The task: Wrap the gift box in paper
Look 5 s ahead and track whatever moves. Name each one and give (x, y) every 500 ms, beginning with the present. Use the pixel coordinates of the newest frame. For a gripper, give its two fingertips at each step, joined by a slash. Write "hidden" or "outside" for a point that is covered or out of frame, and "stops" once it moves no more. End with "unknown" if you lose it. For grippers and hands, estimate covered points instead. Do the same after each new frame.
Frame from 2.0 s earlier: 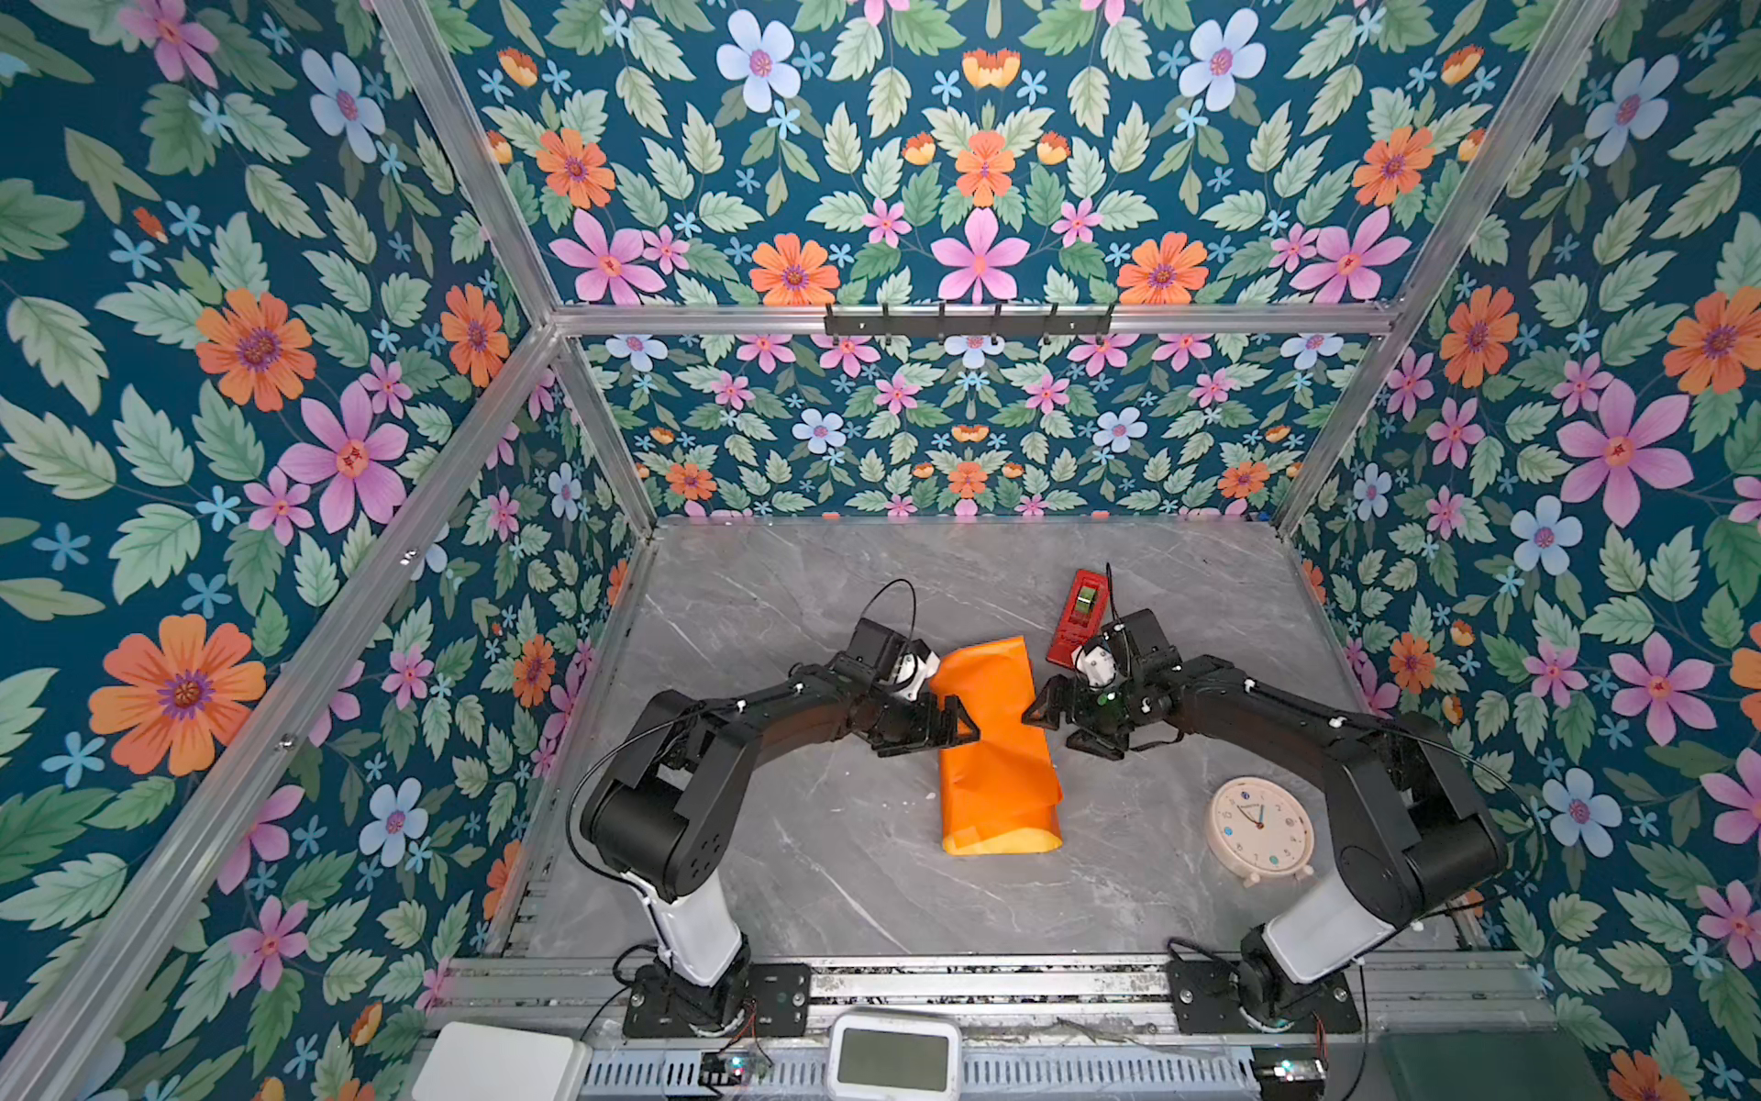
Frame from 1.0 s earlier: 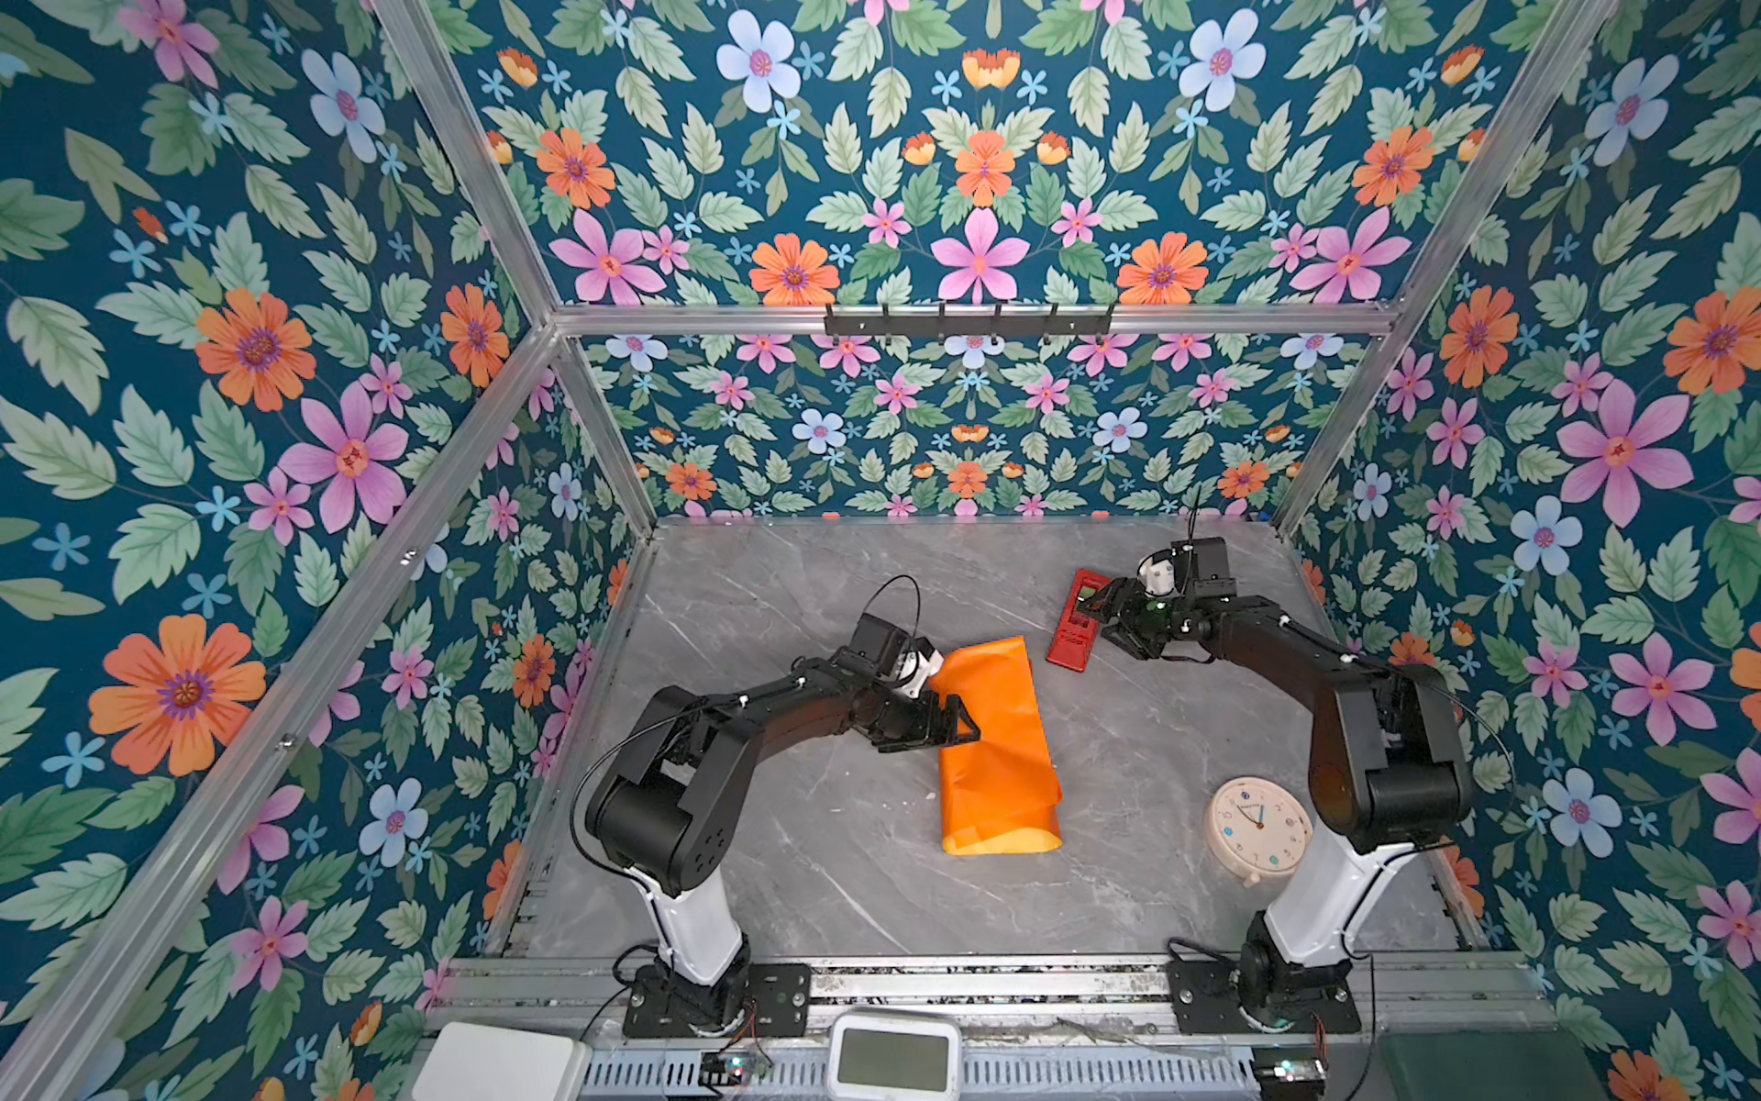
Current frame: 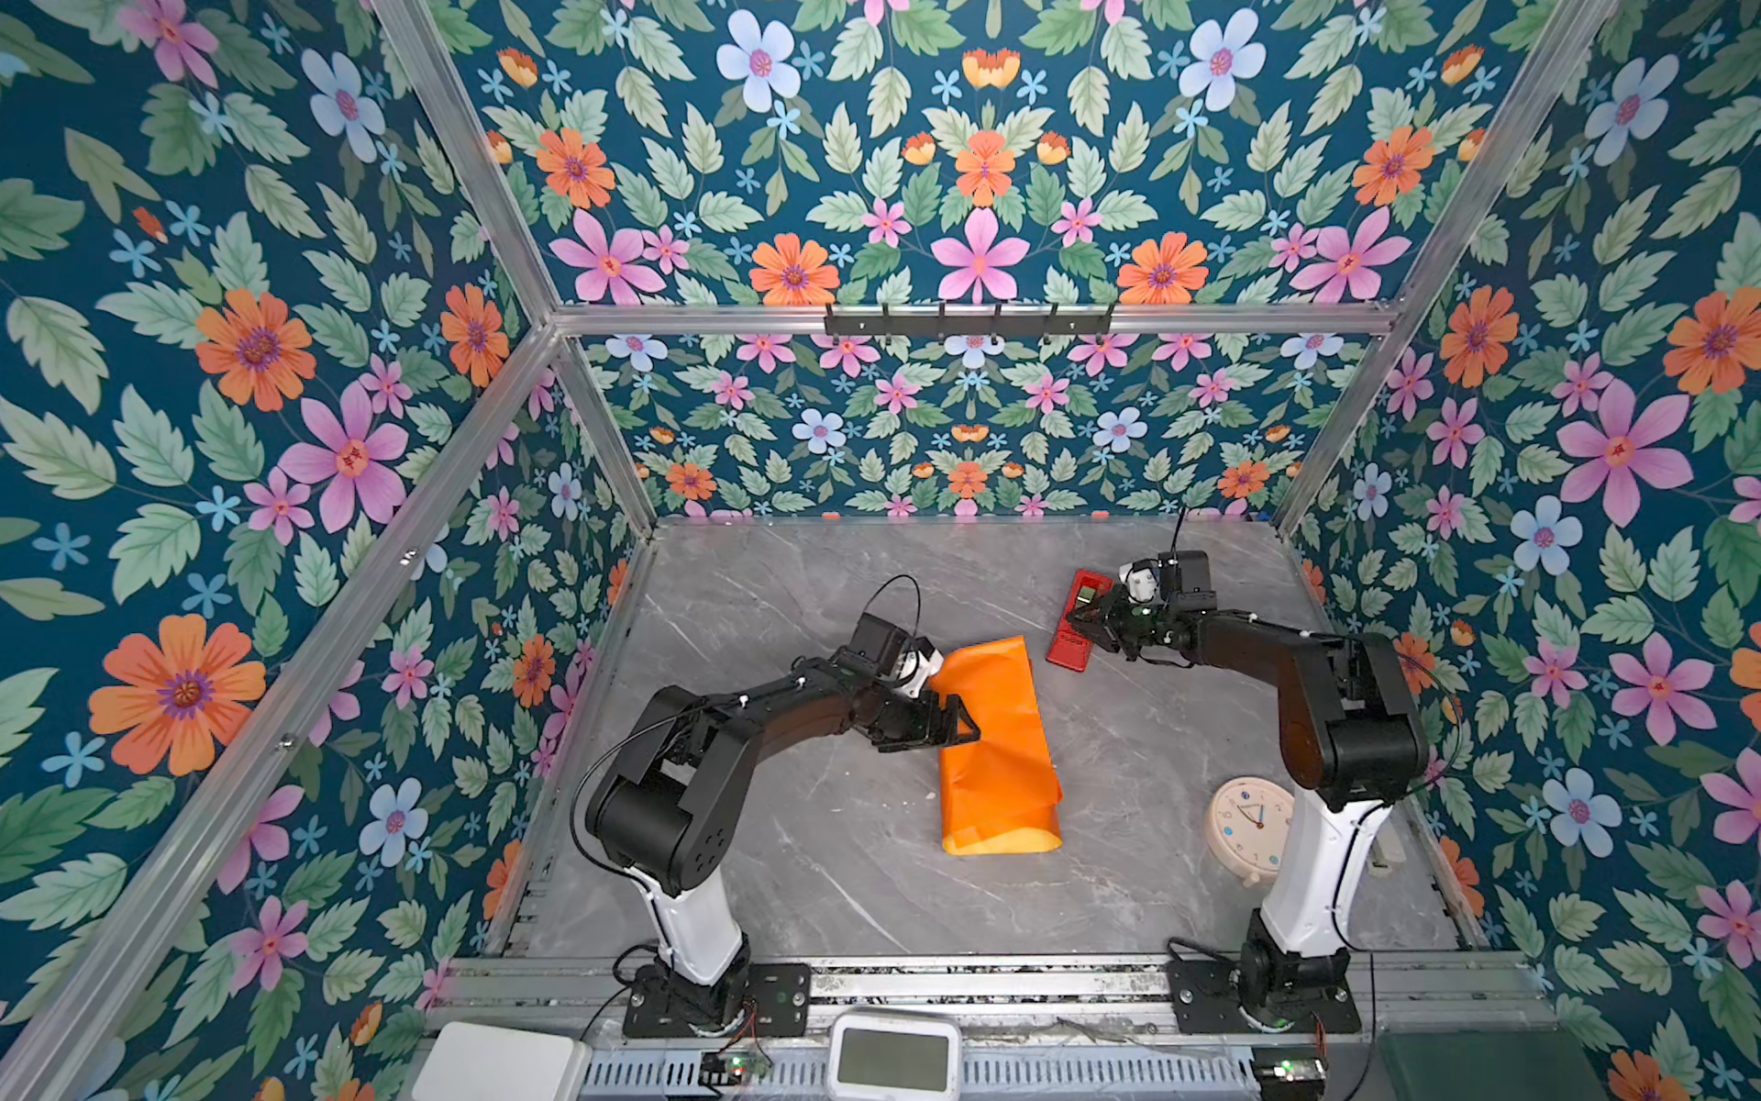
robot's right gripper: (1069, 617)/(1074, 624) (1073, 620)/(1074, 621) (1067, 607)/(1067, 607) (1054, 631)/(1054, 631) (1057, 661)/(1057, 661) (1077, 683)/(1078, 683) (1084, 684)/(1084, 684) (1055, 697)/(1056, 698) (1017, 713)/(1017, 713) (1023, 713)/(1023, 713) (1035, 721)/(1036, 721)

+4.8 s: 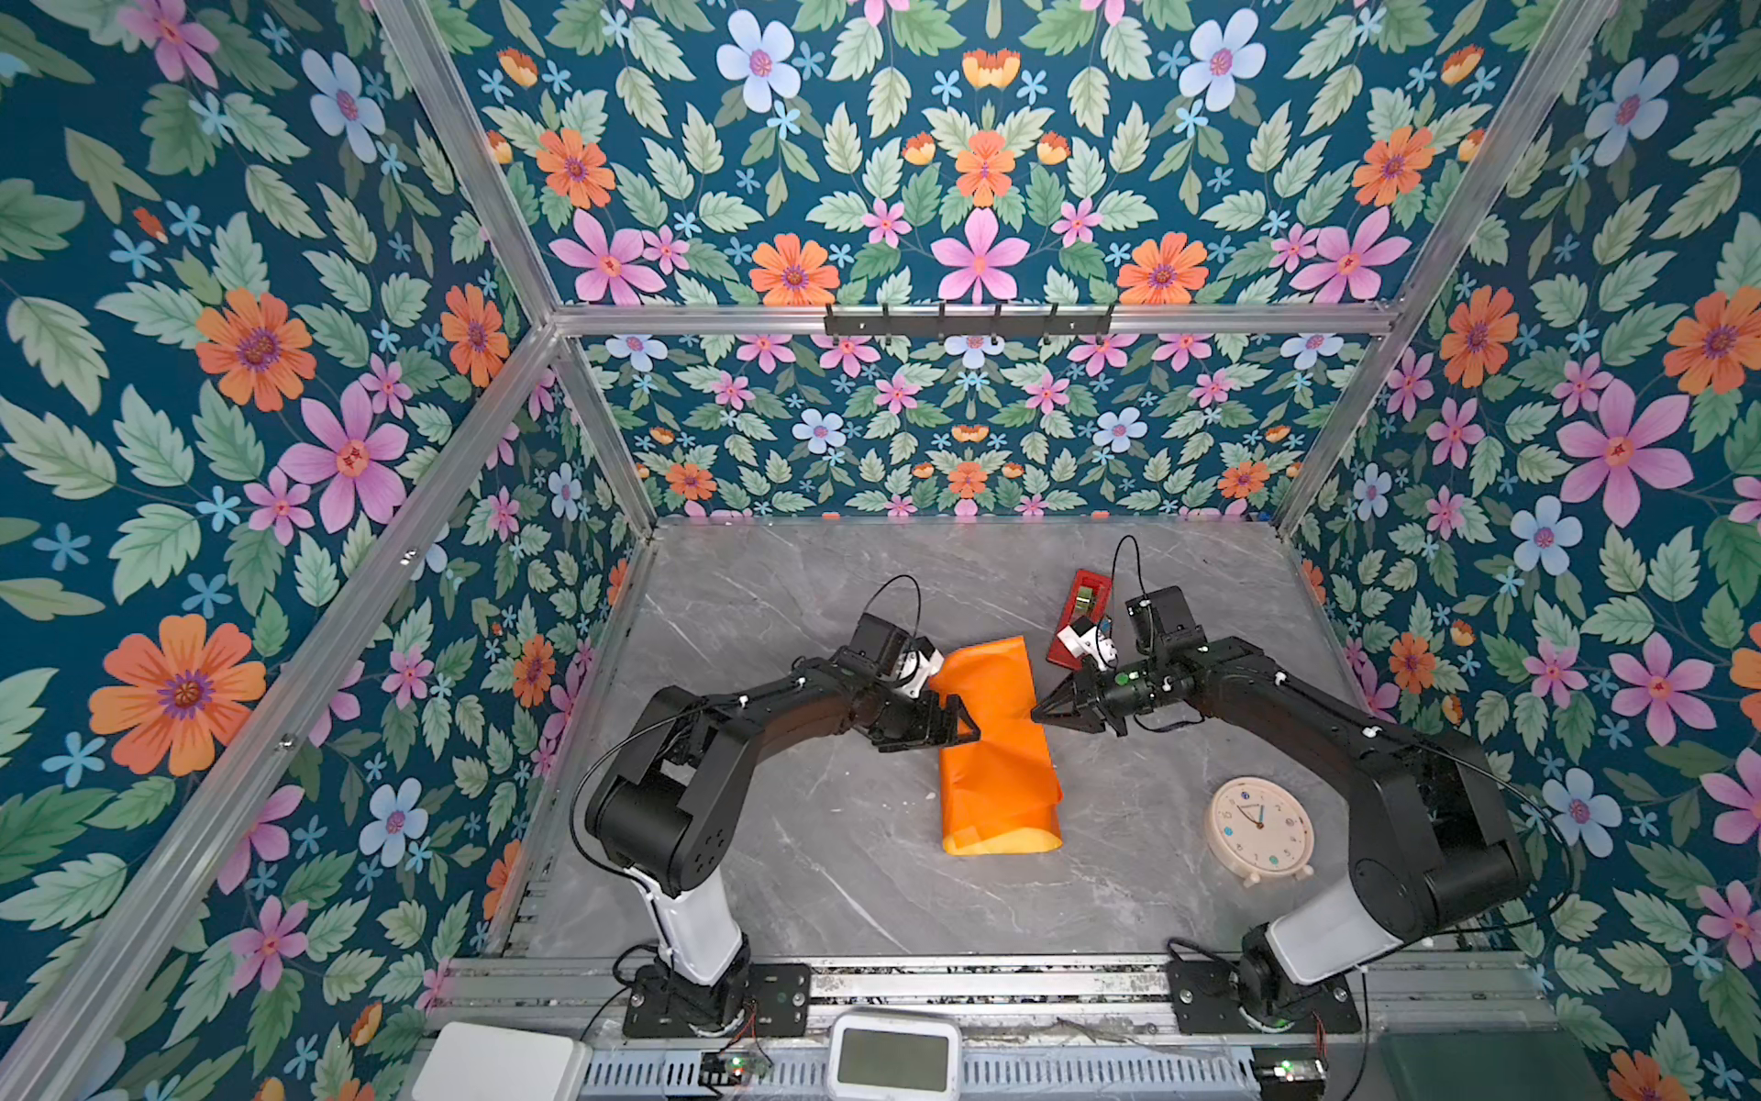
robot's right gripper: (1031, 714)/(1032, 714) (1041, 726)/(1042, 727) (1050, 737)/(1051, 738) (1056, 743)/(1059, 744) (1058, 745)/(1074, 752) (1079, 731)/(1104, 741) (1044, 729)/(1071, 735) (1026, 723)/(1050, 728) (1019, 726)/(1042, 731) stops

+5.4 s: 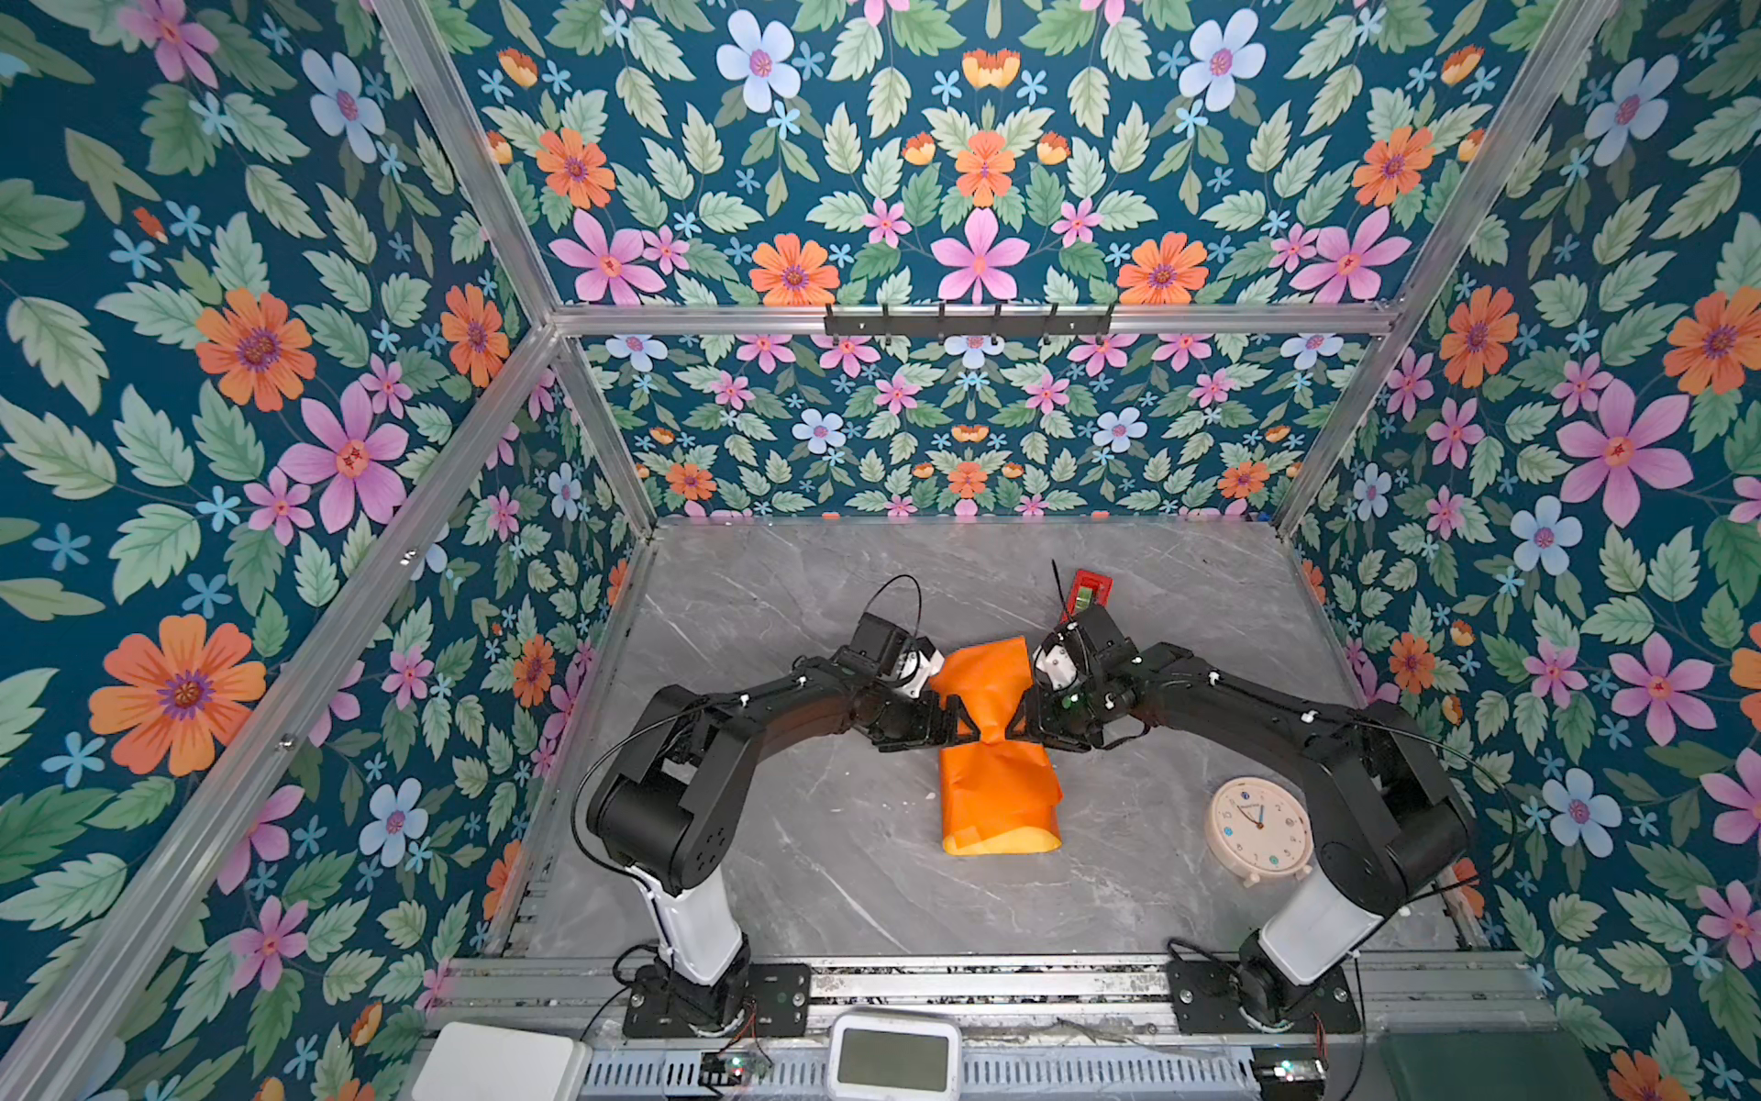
gift box in orange wrapping paper: (996, 746) (992, 746) (988, 746) (974, 727) (976, 710) (977, 696) stops
robot's left gripper: (927, 750)/(974, 746) (925, 749)/(973, 744) (924, 747)/(973, 742) (915, 698)/(970, 693) (919, 723)/(958, 712) (909, 707)/(961, 694) (911, 757)/(956, 756) (915, 746)/(962, 751) (915, 727)/(965, 735) (909, 740)/(952, 747) (914, 740)/(948, 746)
robot's right gripper: (1004, 738)/(1031, 745) (990, 736)/(1020, 748) (1013, 721)/(1049, 738) (1024, 715)/(1066, 728) (993, 712)/(1023, 723) (1004, 697)/(1046, 708) (1005, 759)/(1042, 765) (1007, 752)/(1038, 757) (1010, 754)/(1041, 758) (1000, 752)/(1039, 755) (1014, 744)/(1033, 746)

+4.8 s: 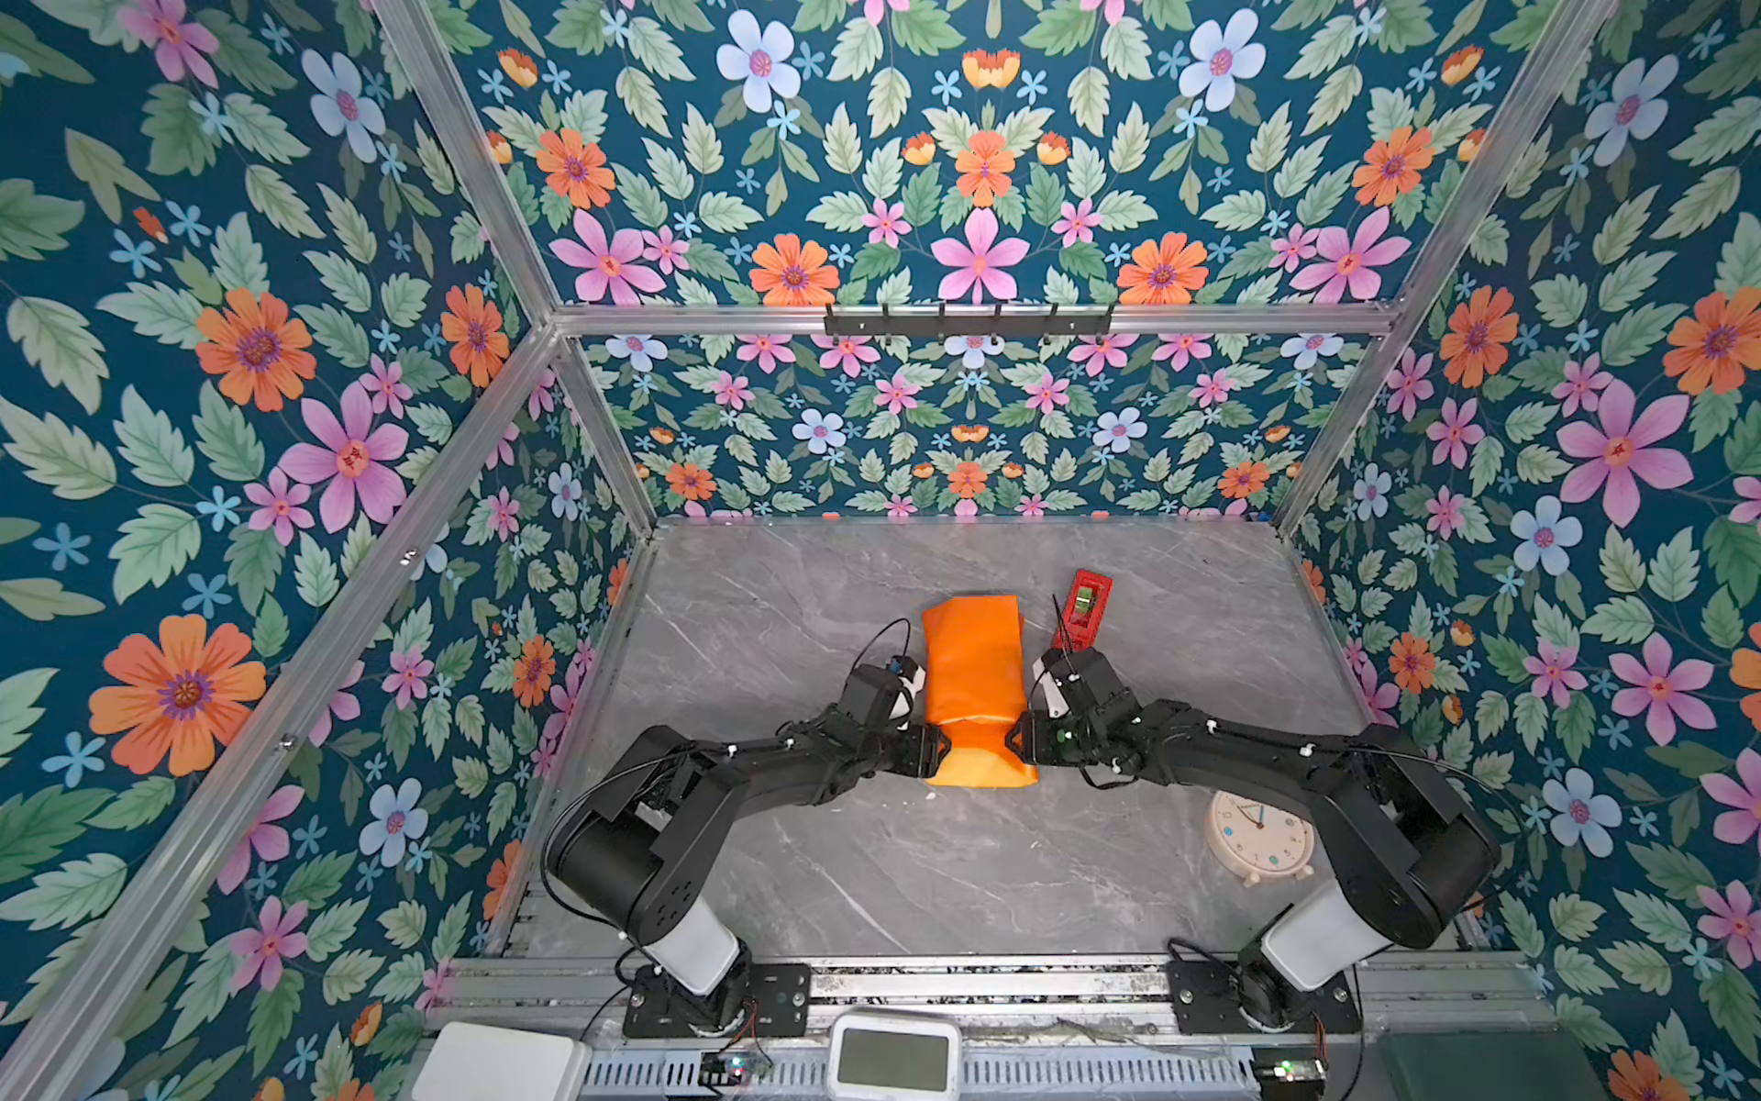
robot's left gripper: (911, 739)/(948, 746) (917, 740)/(953, 744) (930, 744)/(947, 746) (939, 744)/(946, 744) (942, 746)/(943, 746) (937, 748)/(950, 750) (938, 760)/(949, 761) (935, 761)/(960, 764) (911, 712)/(970, 734) (969, 662)/(1004, 716) (961, 683)/(984, 744)
robot's right gripper: (1006, 740)/(1032, 742) (1018, 745)/(1033, 745) (1022, 744)/(1029, 745) (1024, 743)/(1024, 743) (1028, 742)/(1029, 742) (1028, 745)/(1036, 746) (1038, 763)/(1044, 763) (1040, 760)/(1042, 760) (1041, 768)/(1064, 768) (1069, 763)/(1095, 765) (1051, 757)/(1076, 760)

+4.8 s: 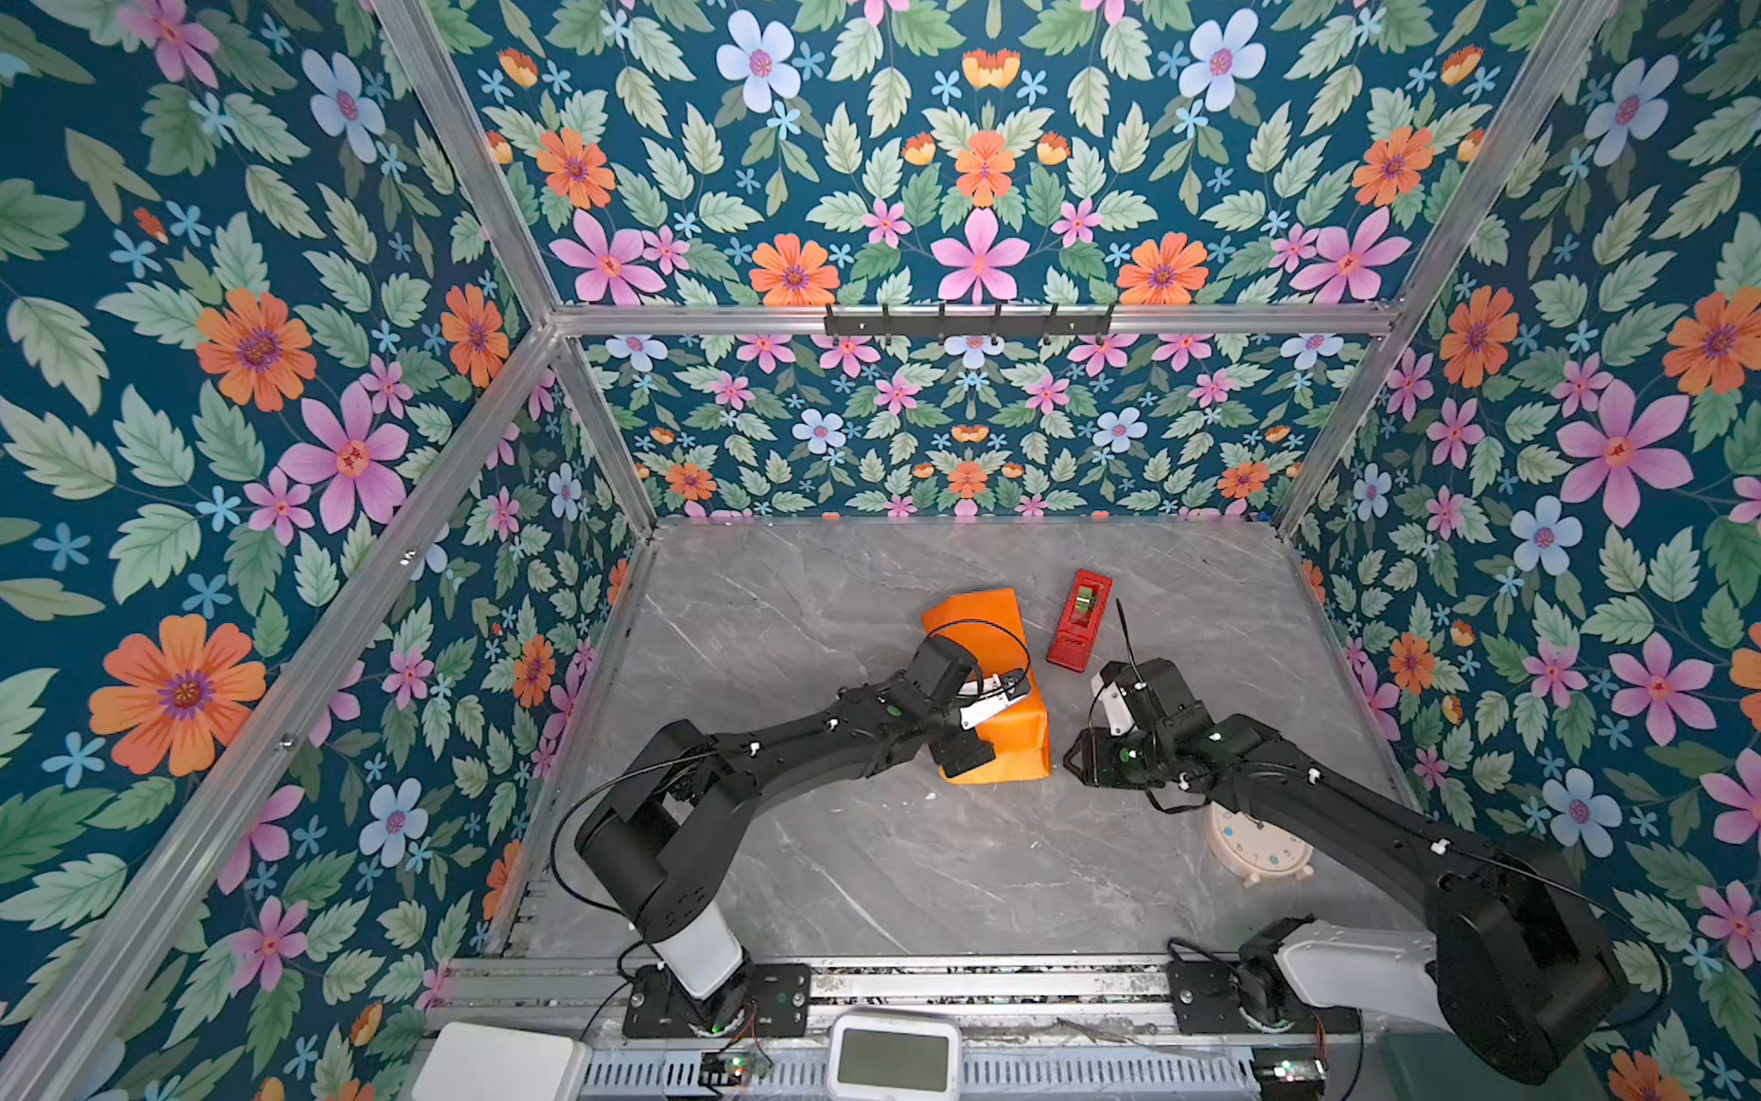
robot's left gripper: (964, 682)/(989, 744) (955, 678)/(977, 737) (950, 679)/(976, 740) (903, 686)/(948, 728) (914, 709)/(944, 732) (924, 730)/(940, 738) (934, 738)/(940, 740) (941, 742)/(941, 743) (912, 734)/(957, 747) (936, 672)/(978, 722) (969, 669)/(989, 728)
robot's right gripper: (1063, 763)/(1089, 765) (1025, 733)/(1052, 738) (1024, 727)/(1044, 729) (1025, 726)/(1044, 728) (1024, 720)/(1043, 722) (1021, 724)/(1038, 726) (1026, 730)/(1030, 731) stops

